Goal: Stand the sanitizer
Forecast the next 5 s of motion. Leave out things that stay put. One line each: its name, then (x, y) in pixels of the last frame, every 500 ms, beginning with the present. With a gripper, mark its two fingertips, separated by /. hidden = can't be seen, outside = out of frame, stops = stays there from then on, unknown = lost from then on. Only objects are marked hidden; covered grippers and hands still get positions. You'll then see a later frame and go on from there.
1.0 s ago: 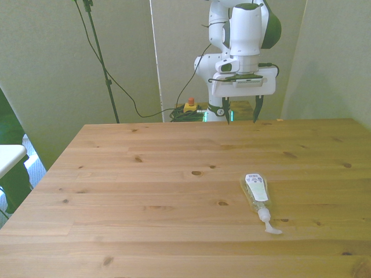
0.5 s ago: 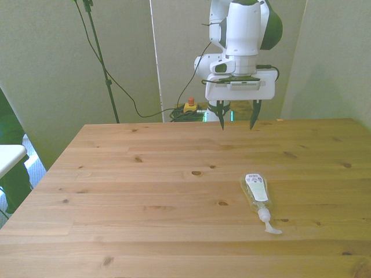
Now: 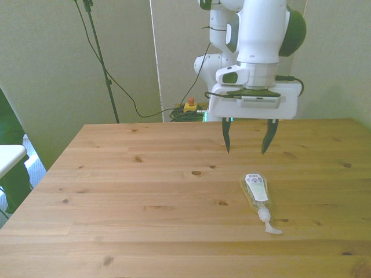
clear sanitizer pump bottle: (258, 199) (258, 199) (258, 199) (258, 199) (258, 199) (257, 200) (257, 199) (259, 197) (261, 196) (259, 189) (254, 183)
robot gripper: (228, 153)/(263, 154) (243, 190)/(280, 192) (246, 217)/(283, 220) (244, 227)/(281, 230) (247, 228)/(274, 230) (250, 229)/(266, 229) (252, 225)/(260, 225) (251, 214)/(259, 214) (249, 203)/(258, 204) (246, 183)/(256, 184) (244, 166)/(253, 169)

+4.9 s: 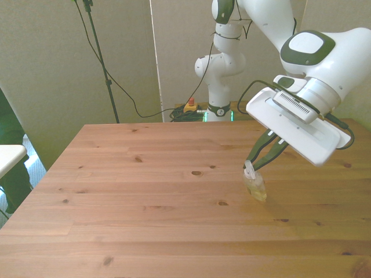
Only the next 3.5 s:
clear sanitizer pump bottle: (254, 184) (250, 179) (243, 180) (244, 183) stops
robot gripper: (243, 169)/(253, 171) (245, 156)/(253, 160) (240, 156)/(248, 160) (243, 153)/(250, 162) (241, 151)/(255, 169) (242, 149)/(263, 168) (247, 147)/(273, 161) (252, 145)/(283, 153)

